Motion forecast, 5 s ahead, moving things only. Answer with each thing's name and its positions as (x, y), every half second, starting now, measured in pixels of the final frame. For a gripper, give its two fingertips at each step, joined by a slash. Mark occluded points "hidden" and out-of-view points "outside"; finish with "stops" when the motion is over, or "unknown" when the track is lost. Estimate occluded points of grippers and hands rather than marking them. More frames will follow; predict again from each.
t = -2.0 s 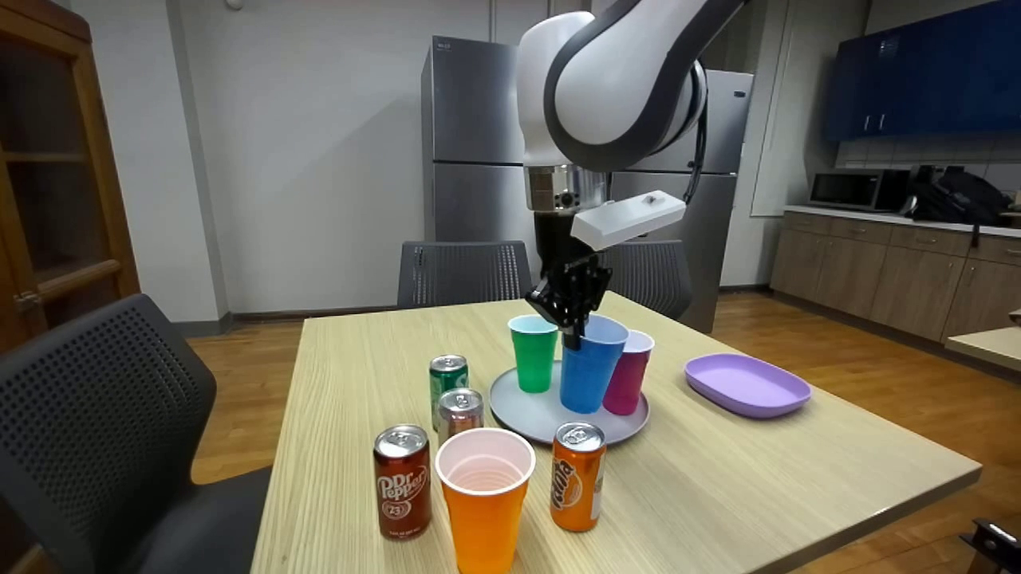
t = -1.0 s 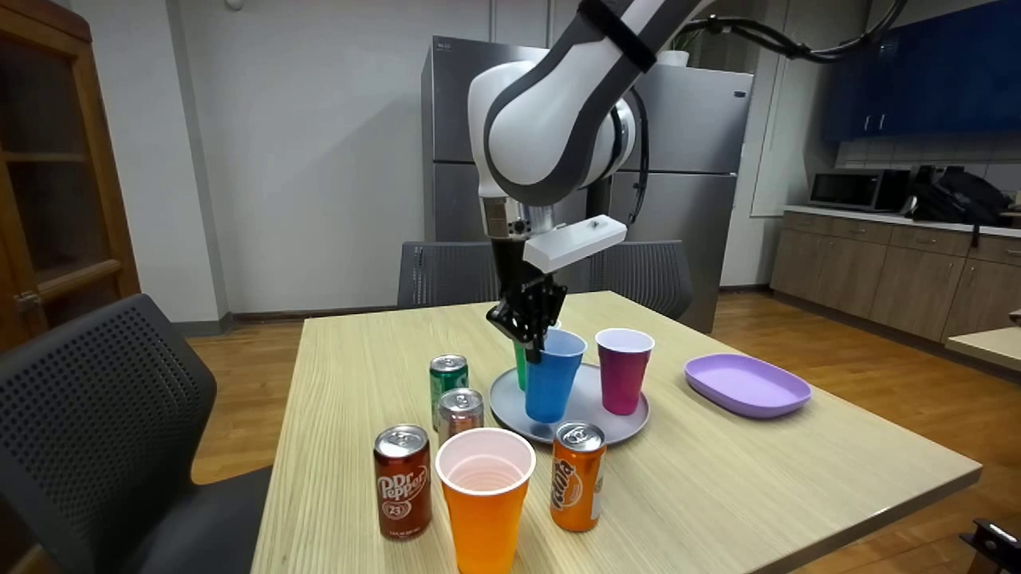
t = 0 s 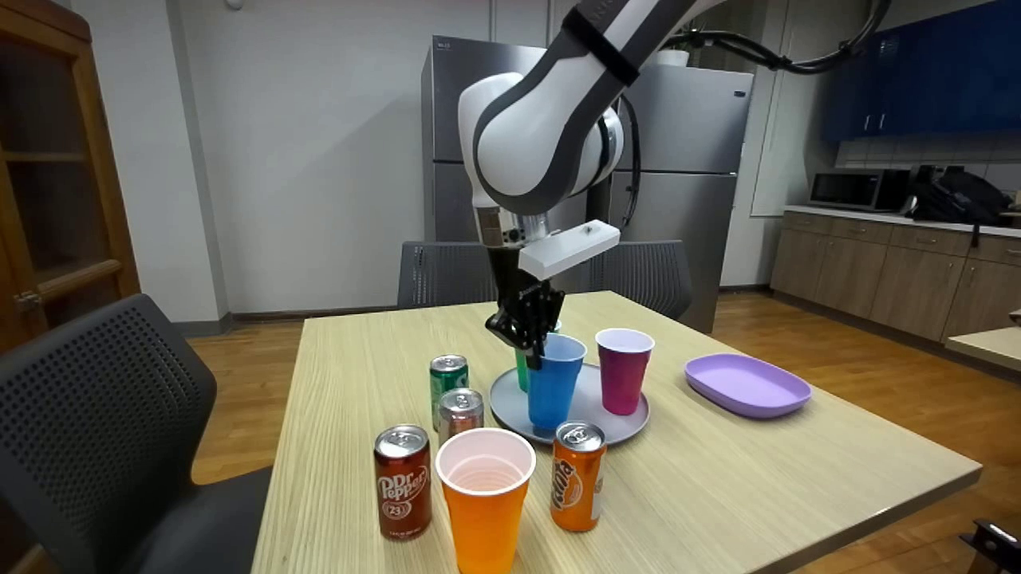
gripper: (537, 366)/(535, 367) (549, 371)/(547, 372) (549, 369)/(546, 371) (557, 356)/(534, 373) (567, 328)/(529, 355) (583, 304)/(544, 329) (595, 280)/(555, 306) (593, 281)/(552, 308) (607, 292)/(571, 323) (588, 294)/(549, 325) (548, 319)/(502, 351)

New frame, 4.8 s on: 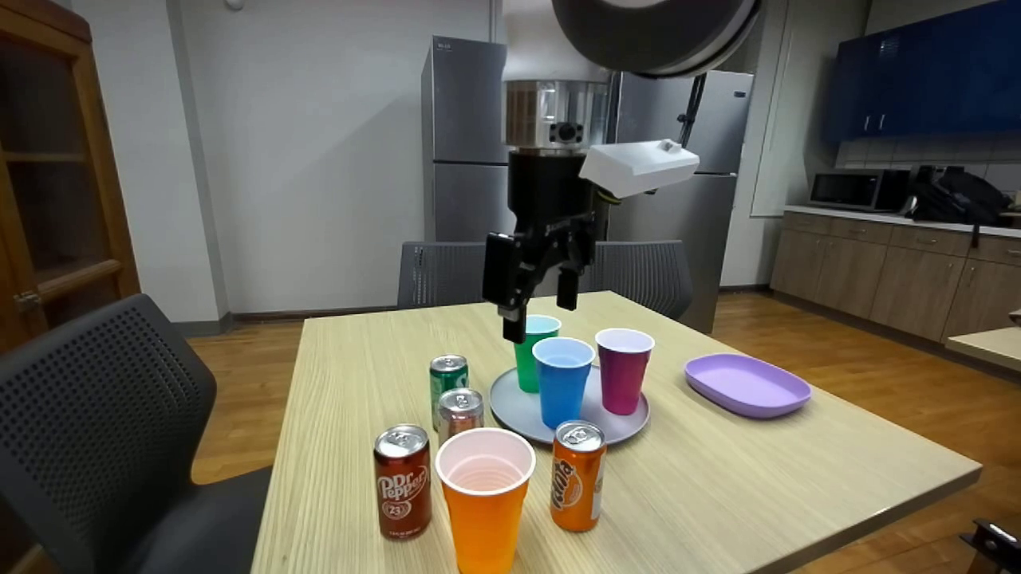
orange plastic cup: (485, 501) (485, 501) (485, 501) (485, 501) (485, 501) (485, 501) (484, 497) (479, 461) (478, 397) (499, 331) (534, 286)
gripper: (562, 307)/(518, 338) (531, 339)/(484, 371) (515, 372)/(467, 409) (520, 393)/(472, 434) (531, 410)/(485, 452) (530, 430)/(496, 463) (516, 448)/(509, 455) (504, 428)/(502, 430) (502, 359)/(499, 361) (526, 293)/(523, 295) (565, 252)/(562, 253)

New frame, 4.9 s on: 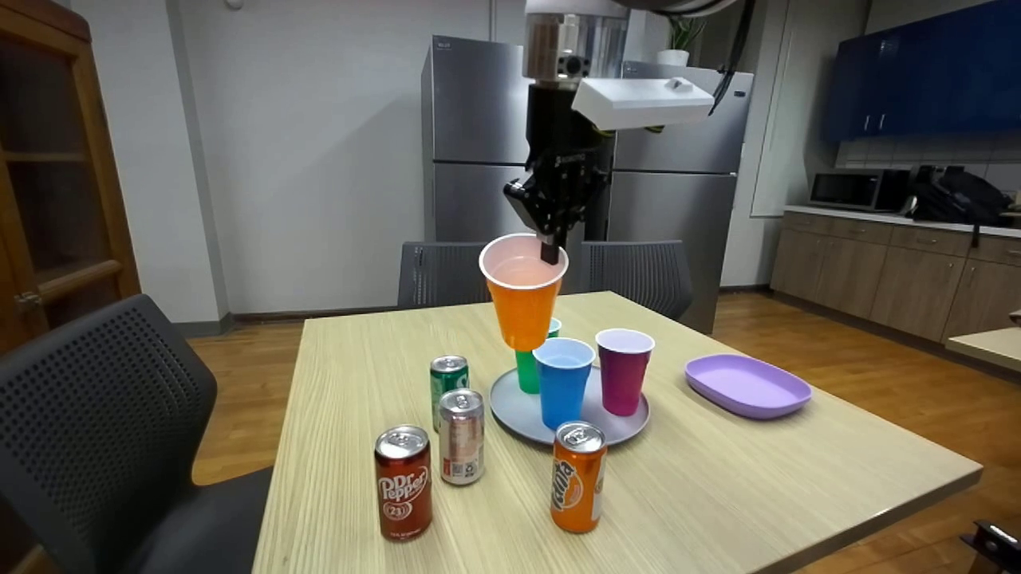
orange plastic cup: (523, 290) (565, 274) (596, 260) (597, 253) (594, 254) (588, 275) (578, 286) (578, 301) (582, 316) (585, 329) (585, 337)
gripper: (552, 259)/(549, 260) (601, 243)/(599, 244) (624, 238)/(622, 238) (626, 233)/(624, 233) (617, 240)/(615, 240) (611, 259)/(609, 259) (601, 270)/(599, 270) (599, 284)/(597, 284) (604, 297)/(602, 297) (607, 312)/(606, 312) (607, 318)/(605, 318)

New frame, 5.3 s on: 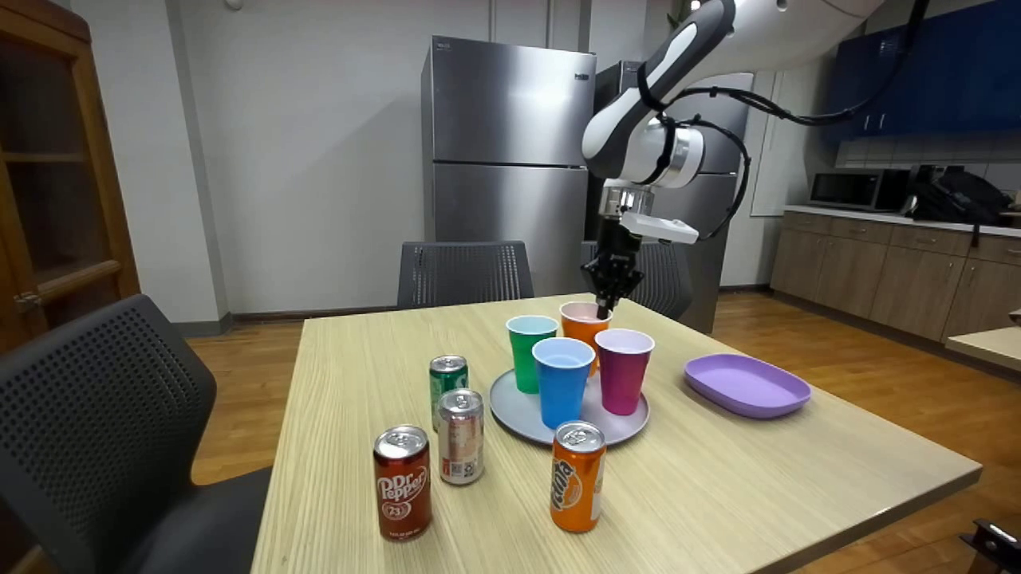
gripper: (606, 321)/(604, 321) (605, 326)/(603, 326) (607, 329)/(605, 329) (613, 329)/(599, 329) (622, 322)/(590, 321) (624, 295)/(589, 294) (630, 261)/(595, 261) (620, 238)/(585, 241) (588, 238)/(549, 246) (576, 249)/(535, 260) (572, 250)/(531, 262)

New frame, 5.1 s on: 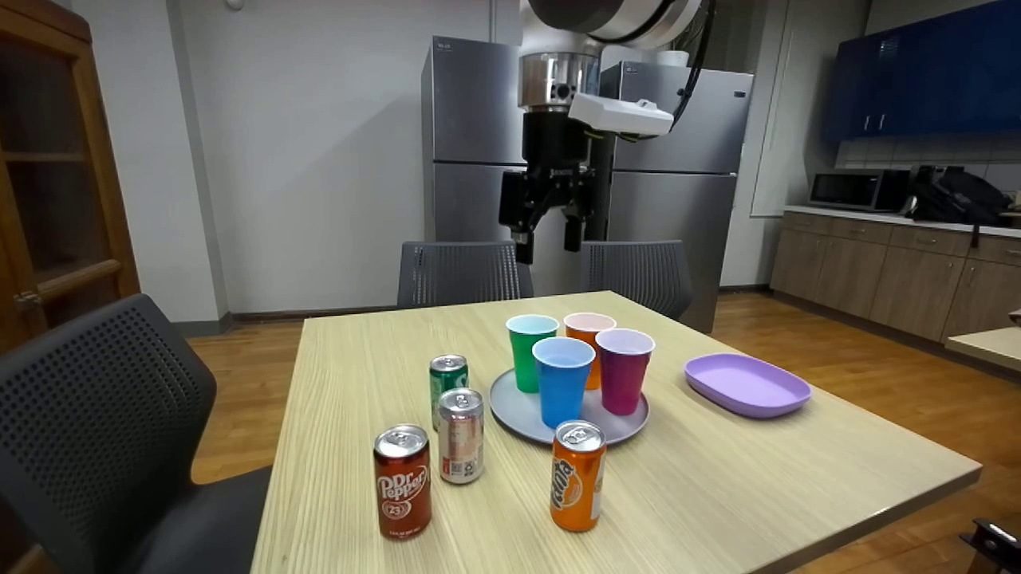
gripper: (569, 251)/(528, 263) (527, 263)/(485, 277) (486, 285)/(443, 305) (473, 311)/(429, 335) (479, 338)/(436, 365) (486, 356)/(445, 384) (485, 376)/(443, 405) (486, 390)/(444, 420) (488, 396)/(447, 427) (486, 410)/(456, 434) (474, 418)/(468, 423)

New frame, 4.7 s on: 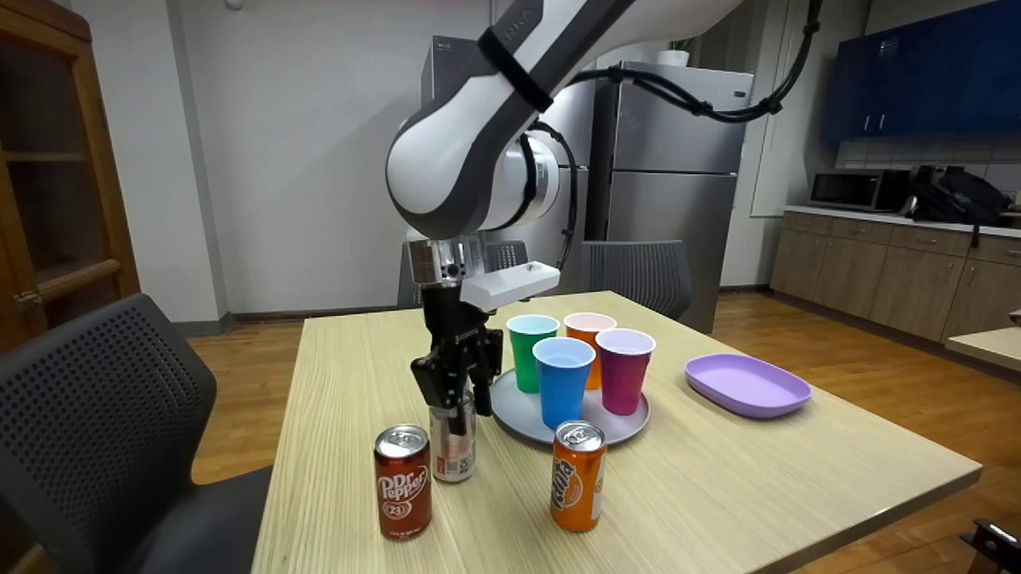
gripper: (483, 414)/(460, 433) (472, 414)/(471, 414) (487, 405)/(471, 418) (494, 389)/(456, 419) (489, 380)/(448, 409) (483, 379)/(442, 408) (478, 383)/(437, 411) (471, 386)/(429, 415) (469, 388)/(427, 416) (471, 391)/(428, 419) (466, 404)/(437, 425)

